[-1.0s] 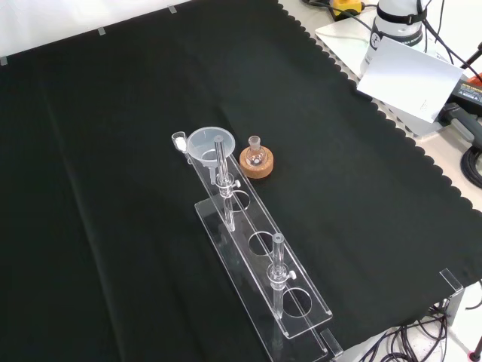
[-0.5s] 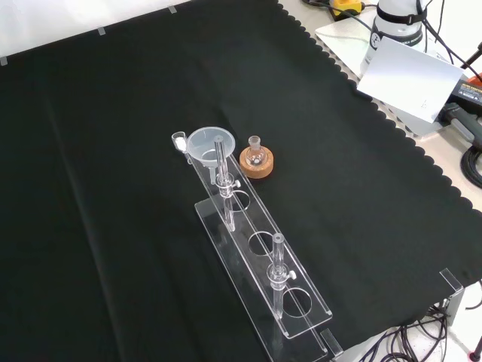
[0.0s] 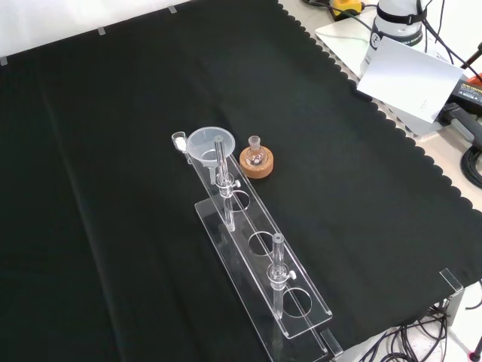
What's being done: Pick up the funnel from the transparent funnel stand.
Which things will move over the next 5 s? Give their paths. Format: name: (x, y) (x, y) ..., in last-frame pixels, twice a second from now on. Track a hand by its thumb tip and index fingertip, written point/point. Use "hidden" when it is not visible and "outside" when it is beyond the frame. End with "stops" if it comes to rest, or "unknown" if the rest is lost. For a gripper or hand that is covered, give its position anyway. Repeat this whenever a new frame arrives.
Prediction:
white five-fingered robot hand: outside outside outside (218, 30)/(163, 28) (222, 60)/(159, 58) (231, 82)/(162, 83) (240, 99)/(168, 104) (250, 116)/(173, 125) (254, 127)/(175, 137) (256, 136)/(177, 147) (256, 139)/(178, 151)

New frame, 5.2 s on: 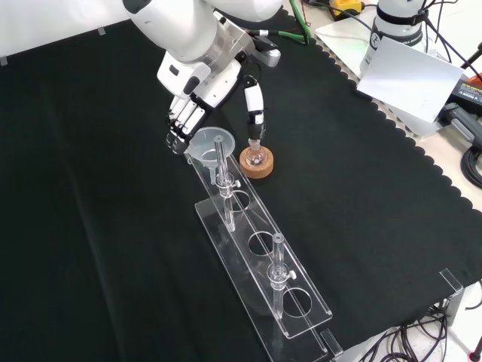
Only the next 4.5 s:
translucent plastic funnel: (211, 149) (211, 149) (211, 149) (212, 149) (214, 149) (216, 143) (218, 135) (221, 110) (228, 85) (236, 72)
white five-fingered robot hand: (255, 140)/(178, 152) (254, 145)/(178, 158) (253, 154)/(178, 166) (251, 156)/(180, 167) (248, 157)/(182, 167) (248, 150)/(185, 159) (248, 140)/(187, 148) (252, 118)/(188, 119) (261, 94)/(195, 90) (269, 83)/(205, 76)

